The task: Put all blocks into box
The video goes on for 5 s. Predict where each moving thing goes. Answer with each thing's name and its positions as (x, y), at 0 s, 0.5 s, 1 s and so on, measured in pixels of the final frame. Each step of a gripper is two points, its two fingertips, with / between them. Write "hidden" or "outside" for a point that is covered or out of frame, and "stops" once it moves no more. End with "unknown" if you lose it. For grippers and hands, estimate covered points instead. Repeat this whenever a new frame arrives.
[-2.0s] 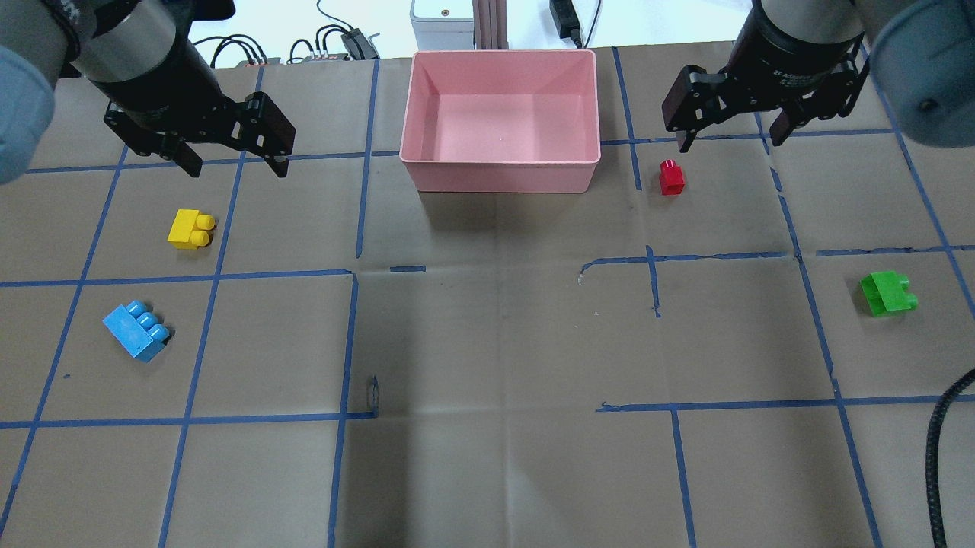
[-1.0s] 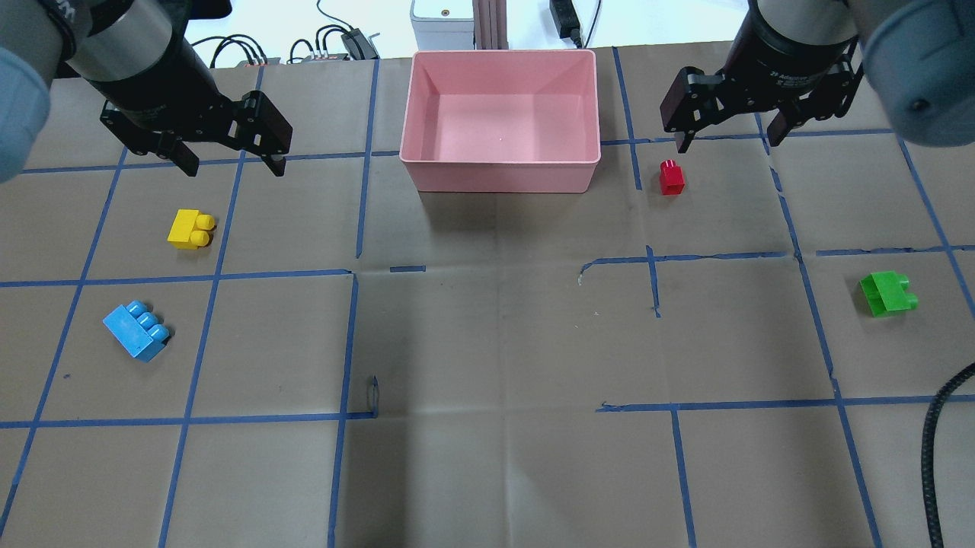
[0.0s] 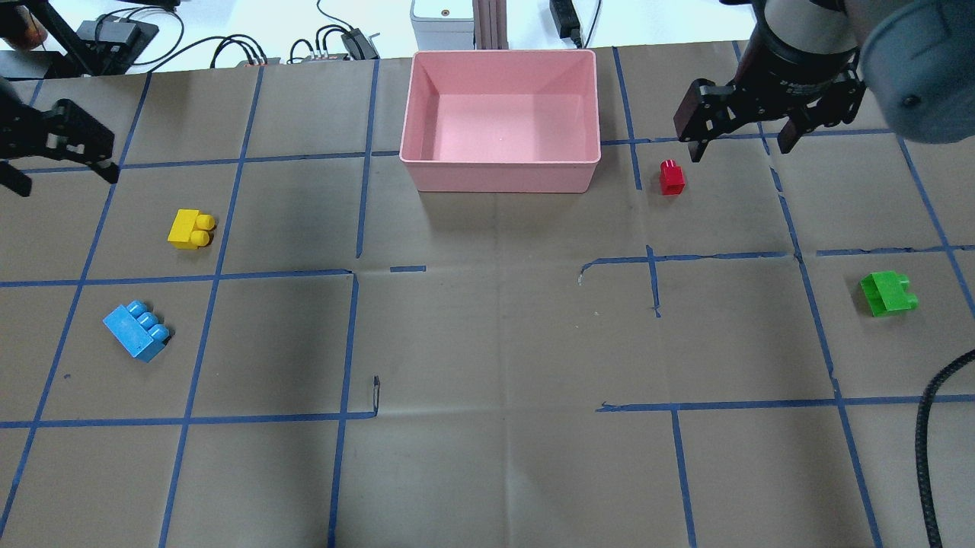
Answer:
green block: (888, 292) (888, 292) (888, 292) (888, 292) (888, 292) (888, 292) (888, 292) (896, 272) (906, 193) (783, 108) (562, 56)
blue block: (137, 330) (137, 330) (137, 330) (137, 330) (137, 330) (137, 330) (137, 330) (137, 330) (140, 326) (136, 315) (100, 264)
robot's left gripper: outside/(36, 197) outside outside/(21, 237) (30, 321)/(80, 269) (77, 332)/(121, 286) (108, 346)/(149, 303) (115, 348)/(156, 306) (119, 342)/(152, 307) (124, 335)/(150, 307) (127, 327)/(152, 299) (83, 275)/(112, 246)
robot's right gripper: (749, 164)/(827, 155) (857, 200)/(929, 190) (859, 247)/(925, 242) (858, 270)/(920, 269) (863, 278)/(920, 276) (862, 290)/(917, 287) (869, 299)/(908, 297) (888, 280)/(925, 277) (882, 180)/(925, 174) (707, 91)/(747, 84) (536, 60)/(574, 59)

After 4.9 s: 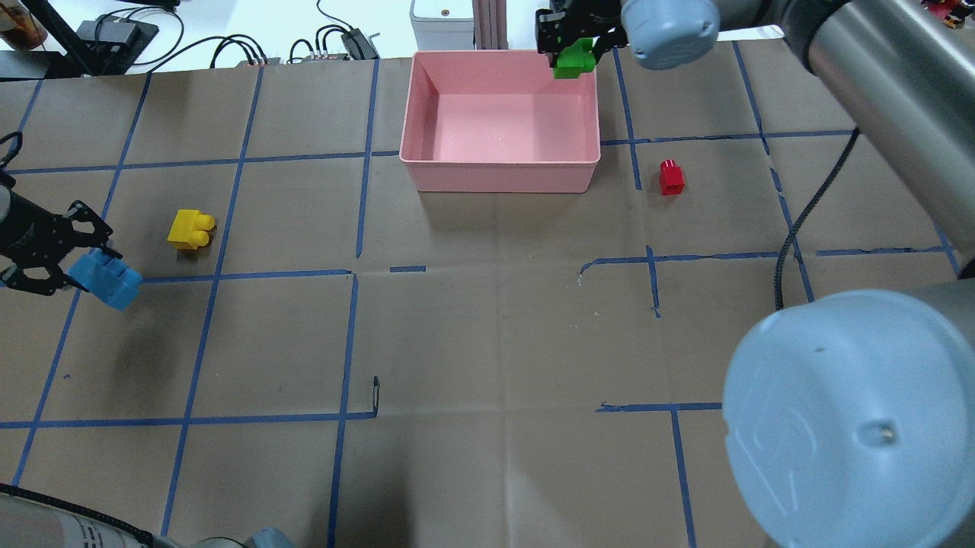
green block: (574, 58) (504, 46) (478, 130) stops
blue block: (105, 279) (77, 193) (103, 156) (232, 108) (337, 109) (440, 112) (460, 96) stops
red block: (672, 177) (672, 177) (672, 177) (672, 177) (672, 177) (672, 177) (672, 177) (672, 177) (672, 147) (673, 113) (654, 83)
robot's left gripper: (92, 288)/(120, 259) (61, 198)/(97, 173) (111, 148)/(153, 127) (219, 104)/(259, 91) (358, 78)/(395, 71) (432, 107)/(465, 101) (438, 90)/(482, 82) (389, 54)/(446, 45) (257, 51)/(324, 46) (124, 99)/(192, 88) (73, 144)/(132, 133)
robot's right gripper: (559, 62)/(597, 60) (485, 46)/(524, 48) (499, 24)/(557, 23) (618, 47)/(679, 42) (663, 118)/(714, 115) (656, 153)/(705, 152) (652, 158)/(698, 157) (650, 177)/(692, 176) (656, 182)/(686, 181) (669, 149)/(689, 149) (635, 78)/(657, 76)

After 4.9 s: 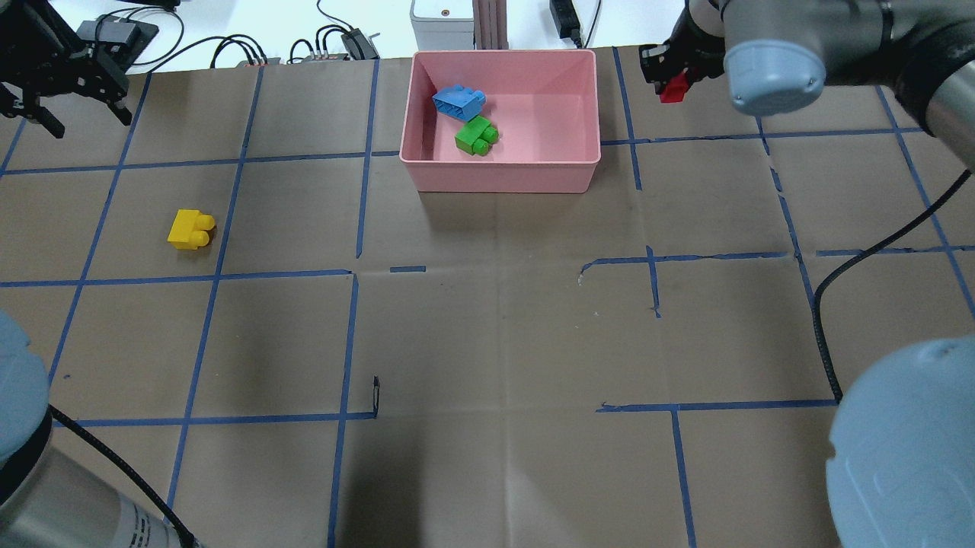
red block: (673, 85) (558, 71) (530, 94) (551, 139) (558, 155) stops
yellow block: (190, 228) (190, 228) (190, 229) (189, 230) (185, 231) (148, 198) (87, 146) (189, 106) (332, 75) (433, 72) (442, 109)
robot's left gripper: (66, 136)/(128, 125) (117, 181)/(169, 175) (151, 209)/(198, 210) (168, 222)/(210, 225) (176, 226)/(205, 229) (156, 205)/(187, 209) (76, 139)/(113, 142) (155, 105)/(194, 100) (349, 71)/(385, 55) (439, 84)/(469, 69) (421, 92)/(466, 73)
robot's right gripper: (652, 86)/(674, 84) (528, 69)/(550, 68) (478, 56)/(515, 53) (490, 44)/(545, 35) (555, 51)/(619, 34) (598, 106)/(674, 89) (648, 203)/(725, 200) (655, 202)/(734, 200) (659, 194)/(739, 191) stops

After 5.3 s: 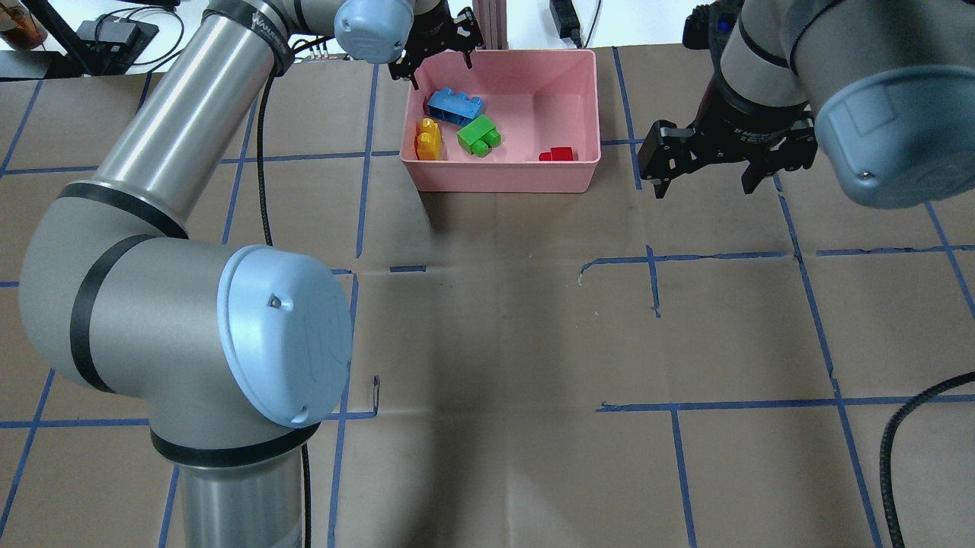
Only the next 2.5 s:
robot's left gripper: (416, 85)/(464, 65) (381, 81)/(440, 64) (299, 106)/(372, 97) (224, 170)/(301, 167) (223, 193)/(300, 193) (223, 184)/(300, 186)
robot's right gripper: (661, 192)/(741, 188) (663, 191)/(744, 187) (674, 187)/(756, 182) (680, 158)/(766, 152) stops

